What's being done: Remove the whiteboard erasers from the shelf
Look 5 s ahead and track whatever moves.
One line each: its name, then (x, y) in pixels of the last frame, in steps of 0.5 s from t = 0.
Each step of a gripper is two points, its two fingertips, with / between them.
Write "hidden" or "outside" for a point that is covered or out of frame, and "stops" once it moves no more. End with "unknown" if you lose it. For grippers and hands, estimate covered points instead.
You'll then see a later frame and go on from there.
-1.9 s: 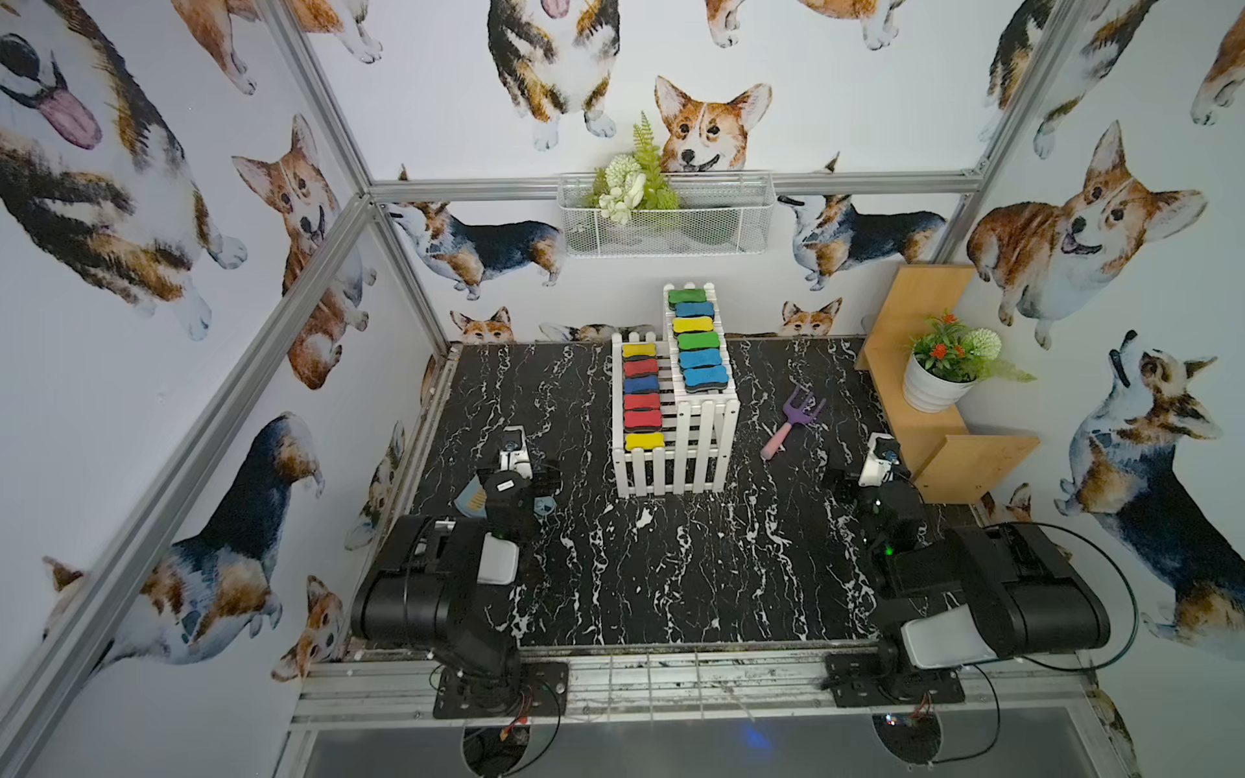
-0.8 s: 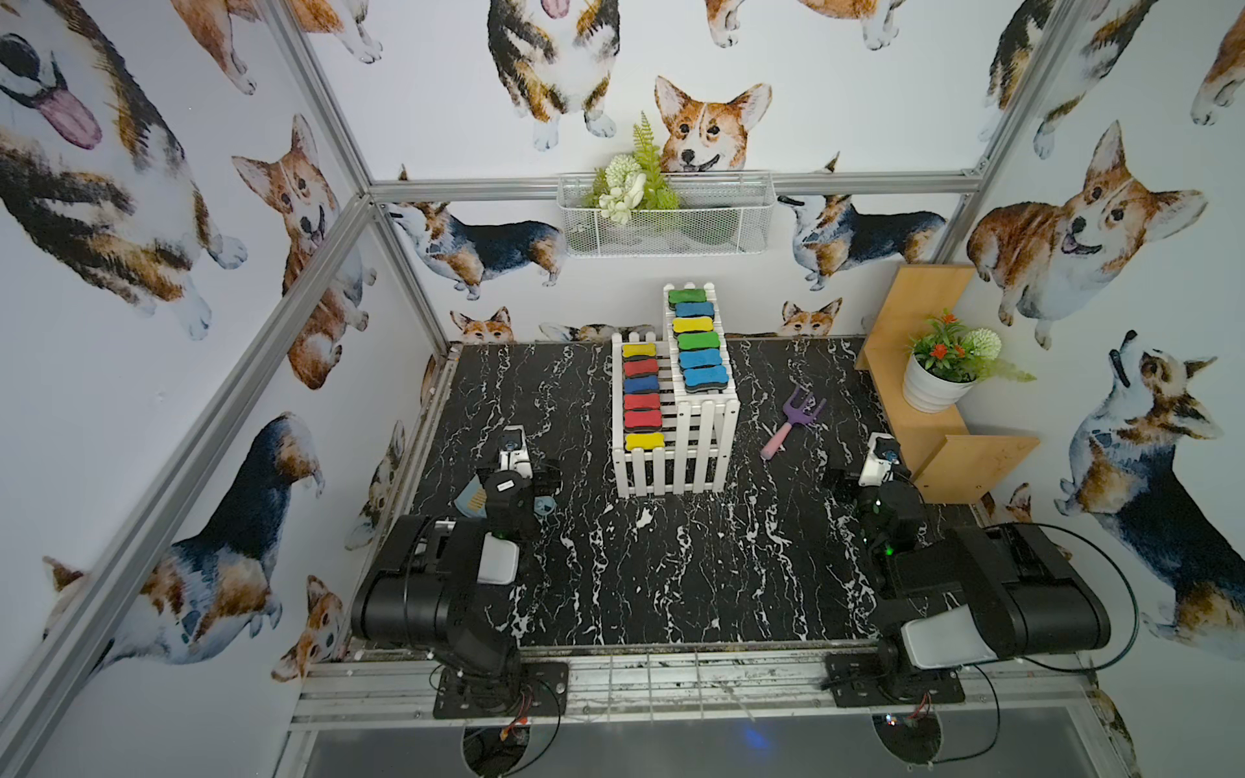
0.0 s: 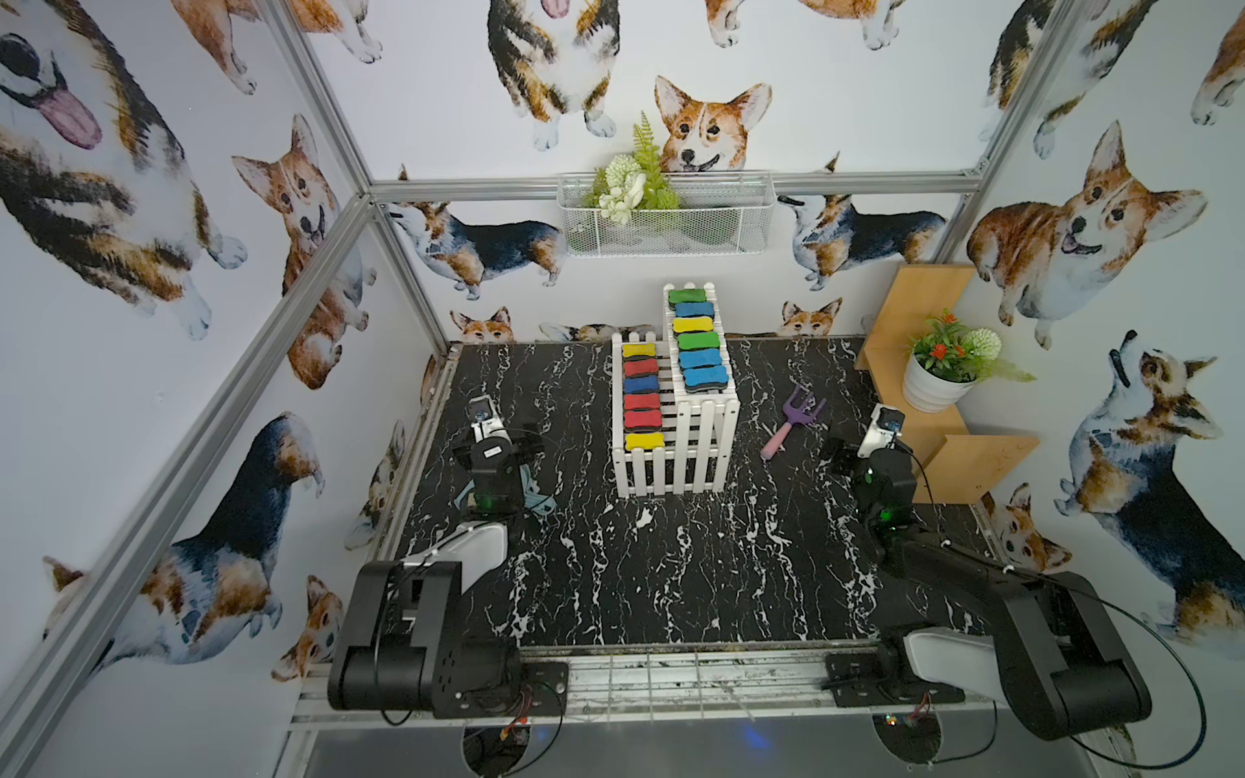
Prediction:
white slatted shelf: (673, 395) (673, 395) (673, 395) (679, 396) (687, 398) (696, 399) stops
blue eraser: (704, 377) (704, 377) (704, 377) (713, 377) (724, 376) (739, 375) (753, 373) stops
blue eraser: (700, 358) (700, 358) (700, 358) (706, 359) (715, 359) (727, 359) (739, 358) stops
green eraser: (696, 340) (696, 340) (696, 340) (702, 340) (710, 340) (719, 340) stops
blue eraser: (640, 383) (640, 383) (640, 383) (644, 386) (650, 390) (658, 394) stops
red eraser: (642, 401) (642, 401) (642, 401) (646, 403) (654, 407) (665, 411) (675, 414) stops
red eraser: (642, 418) (642, 418) (642, 418) (648, 421) (658, 424) (671, 428) (685, 432) stops
yellow eraser: (644, 442) (644, 442) (644, 442) (652, 444) (665, 447) (681, 450) (696, 453) stops
left gripper: (479, 432)/(519, 426) (512, 429)/(543, 441) (572, 451)/(586, 478) (598, 462)/(609, 487) (606, 456)/(616, 480) (601, 439)/(611, 464) (595, 422)/(607, 447) (609, 396)/(617, 420) (622, 370)/(626, 393) (636, 344)/(636, 366) (634, 344)/(633, 366)
right gripper: (837, 443)/(873, 440) (816, 449)/(837, 431) (802, 465)/(817, 442) (799, 470)/(814, 447) stops

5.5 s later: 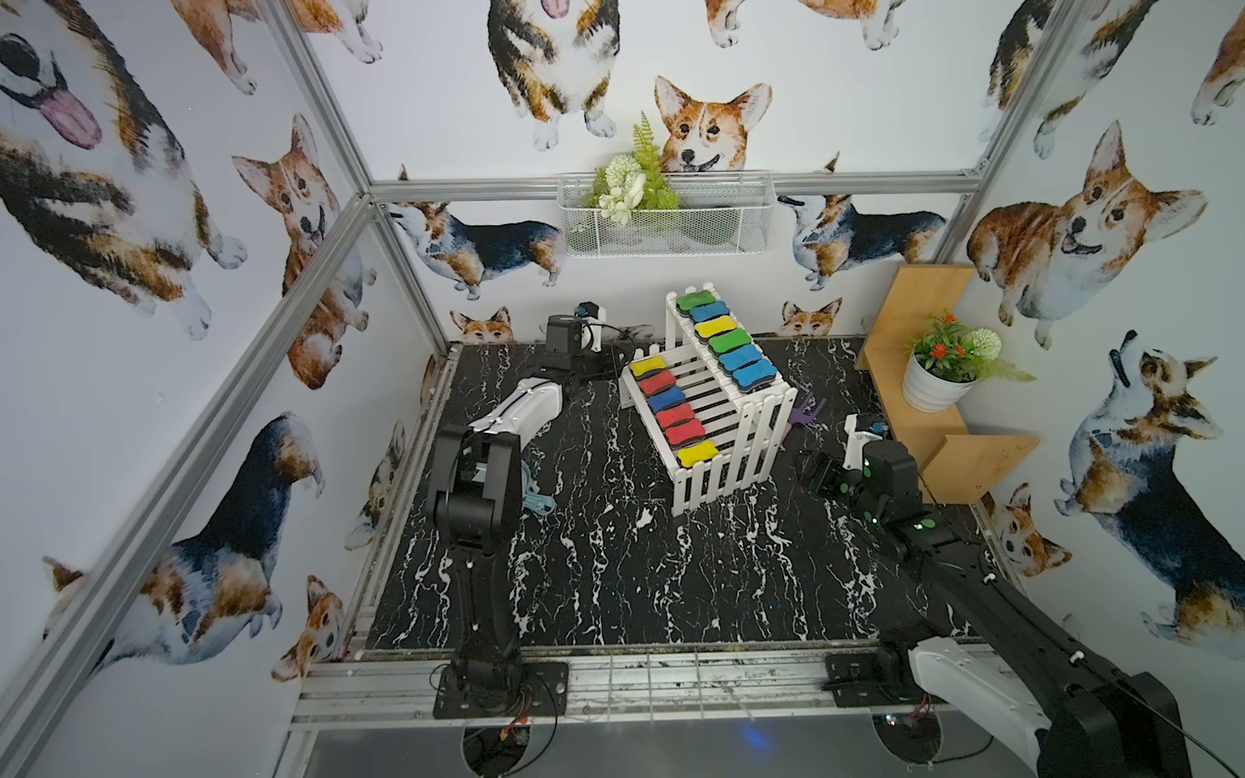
white slatted shelf: (706, 401) (704, 399) (703, 397) (698, 394) (692, 391) (685, 389) (678, 386) (675, 385) stops
blue eraser: (753, 373) (756, 368) (758, 363) (755, 355) (751, 347) (745, 338) (735, 329) (730, 324) (719, 314) stops
blue eraser: (739, 358) (738, 354) (737, 351) (733, 346) (728, 341) (722, 335) (714, 328) (707, 325) (697, 317) stops
green eraser: (728, 340) (724, 339) (720, 339) (714, 335) (706, 332) (698, 328) (690, 324) (686, 323) (675, 318) stops
yellow eraser: (716, 327) (709, 327) (702, 327) (694, 326) (685, 325) (677, 325) (667, 323) (662, 324) (654, 323) stops
blue eraser: (708, 311) (698, 313) (689, 315) (678, 316) (666, 316) (655, 318) (645, 319) (639, 322) (630, 323) stops
green eraser: (696, 300) (684, 303) (672, 307) (660, 310) (648, 313) (635, 316) (624, 320) (618, 324) (610, 328) stops
yellow eraser: (648, 366) (641, 374) (634, 383) (627, 390) (621, 397) (616, 405) (615, 411) stops
red eraser: (657, 383) (653, 390) (649, 397) (645, 402) (642, 407) (640, 411) stops
red eraser: (685, 432) (690, 435) (695, 439) (699, 437) (703, 433) (706, 428) (708, 421) (708, 419) (708, 410) stops
yellow eraser: (696, 453) (706, 454) (716, 455) (723, 450) (729, 443) (733, 435) (735, 424) (735, 419) (732, 406) stops
purple toy rake with pink handle: (794, 420) (794, 420) (794, 420) hidden hidden hidden hidden hidden (782, 397) (782, 397) hidden
left gripper: (632, 344)/(630, 366) (620, 361)/(620, 382) (607, 378)/(609, 397) (602, 391)/(604, 410) (598, 403)/(600, 422) (595, 413)/(597, 433) (598, 422)/(600, 442) (601, 430)/(603, 450) (606, 435)/(608, 454) (609, 422)/(612, 444) (606, 420)/(610, 445)
right gripper: (800, 475)/(813, 451) (792, 468)/(804, 445) (784, 462)/(795, 439) (777, 449)/(787, 427) (770, 434)/(778, 413) (764, 418)/(769, 400) (756, 405)/(762, 387) (755, 400)/(761, 382) (753, 399)/(759, 381) (751, 413)/(757, 394) (748, 412)/(754, 393)

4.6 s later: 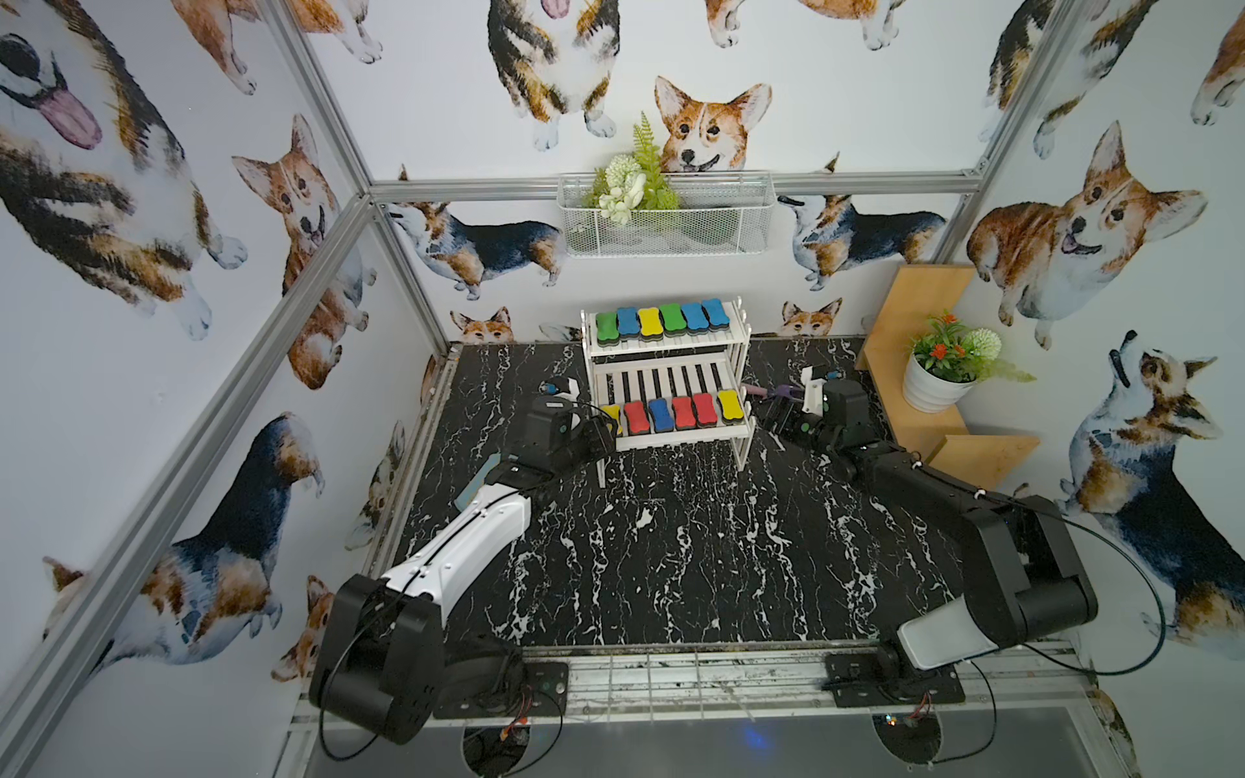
left gripper: (609, 418)/(613, 442) (605, 420)/(609, 445) (601, 423)/(605, 449) (597, 427)/(600, 454) (593, 434)/(597, 461) (591, 436)/(595, 463) (576, 447)/(582, 473) (587, 443)/(591, 470) stops
right gripper: (751, 416)/(757, 397) (748, 411)/(753, 392) (745, 406)/(749, 386) (741, 403)/(745, 383) (741, 407)/(745, 385) (749, 414)/(753, 391) (755, 424)/(759, 401) (727, 361)/(727, 335) (709, 320)/(707, 293) (714, 328)/(712, 301) (716, 331)/(715, 304)

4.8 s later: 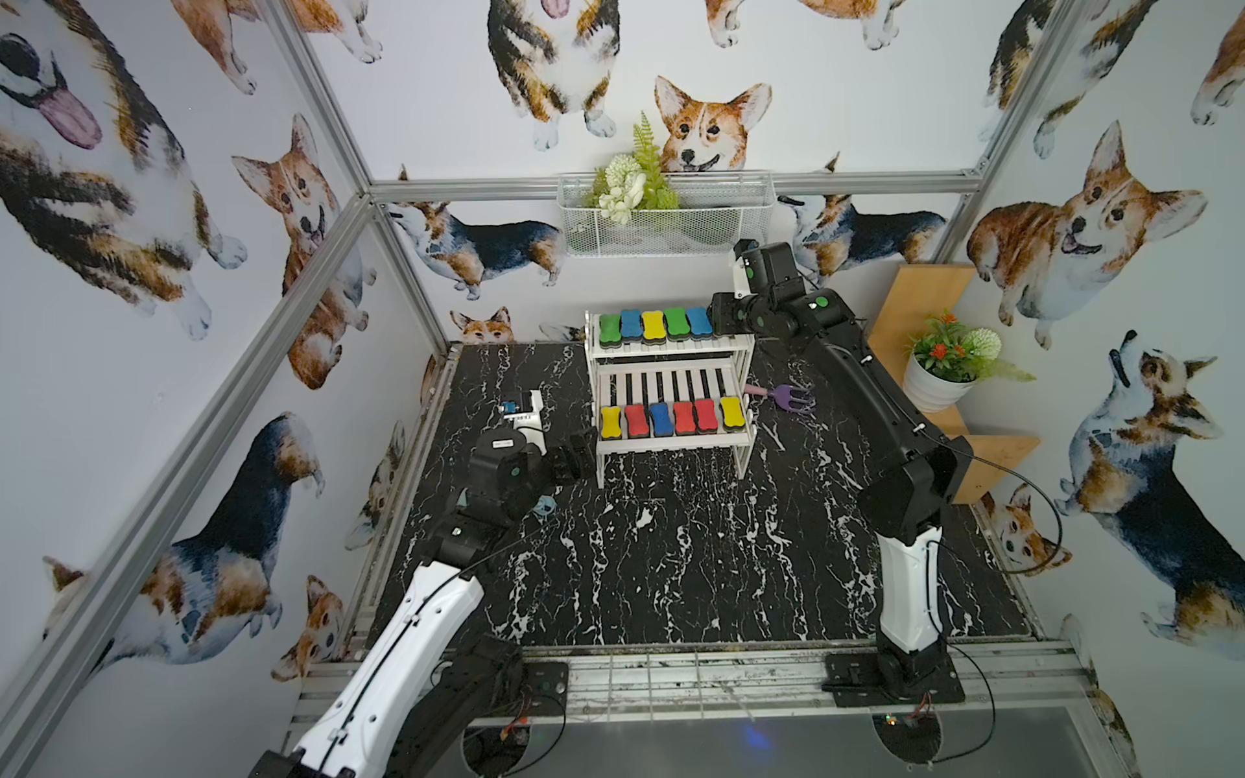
blue eraser: hidden hidden (728, 300) (749, 420) (758, 497) (748, 508) (739, 518) stops
right gripper: (716, 331)/(714, 303) (716, 331)/(716, 305) (728, 317)/(724, 290) (752, 437)/(743, 411) (762, 514)/(752, 488) (750, 524)/(744, 498) (741, 534)/(737, 506) (735, 529)/(733, 493) (727, 462)/(725, 428) (704, 368)/(703, 335) (694, 334)/(694, 303)

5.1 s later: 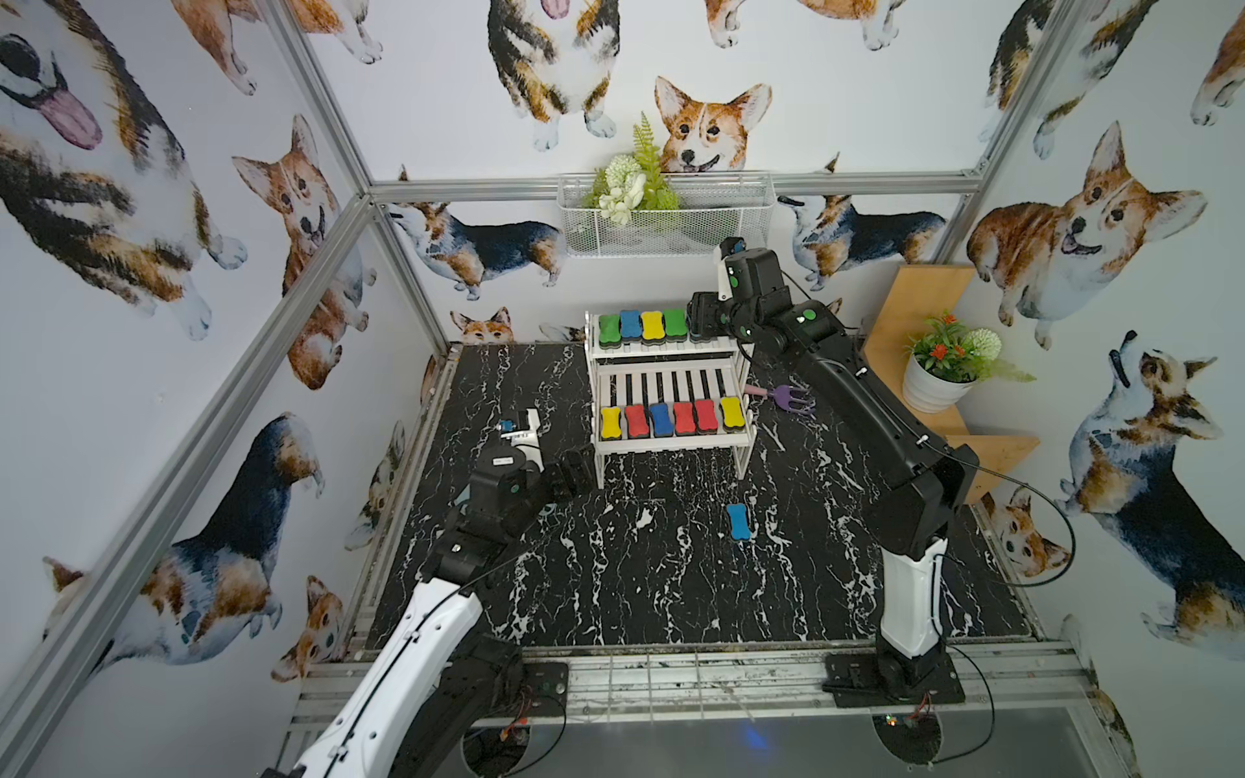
right gripper: (693, 331)/(693, 300) (694, 333)/(693, 304) (696, 336)/(694, 308) (695, 336)/(693, 309) (696, 333)/(694, 306) (698, 336)/(696, 308) (716, 374)/(715, 348) (739, 421)/(739, 395) (755, 448)/(755, 424) (760, 446)/(762, 423) (765, 446)/(766, 423)

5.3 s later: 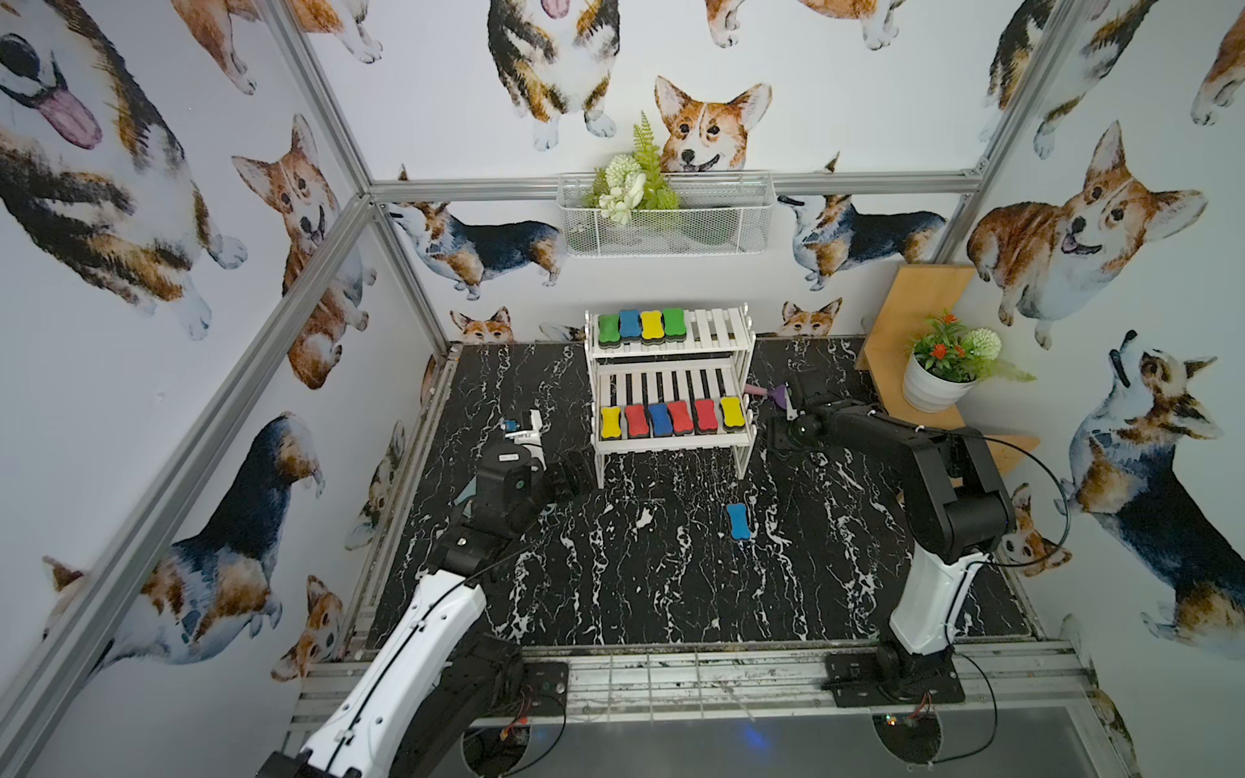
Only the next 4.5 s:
left gripper: (588, 453)/(595, 480) (589, 453)/(596, 480) (589, 453)/(597, 480) (589, 453)/(597, 480) (596, 449)/(600, 479) (610, 443)/(609, 477) (622, 443)/(618, 477) (632, 444)/(627, 476) (629, 445)/(628, 469) (627, 445)/(624, 461)
right gripper: (766, 447)/(766, 424) (764, 449)/(764, 425) (764, 451)/(764, 427) (770, 456)/(770, 432) (782, 461)/(782, 437) (763, 467)/(767, 444) (695, 473)/(705, 455) (634, 477)/(649, 463) (621, 468)/(637, 455) (646, 474)/(662, 455)

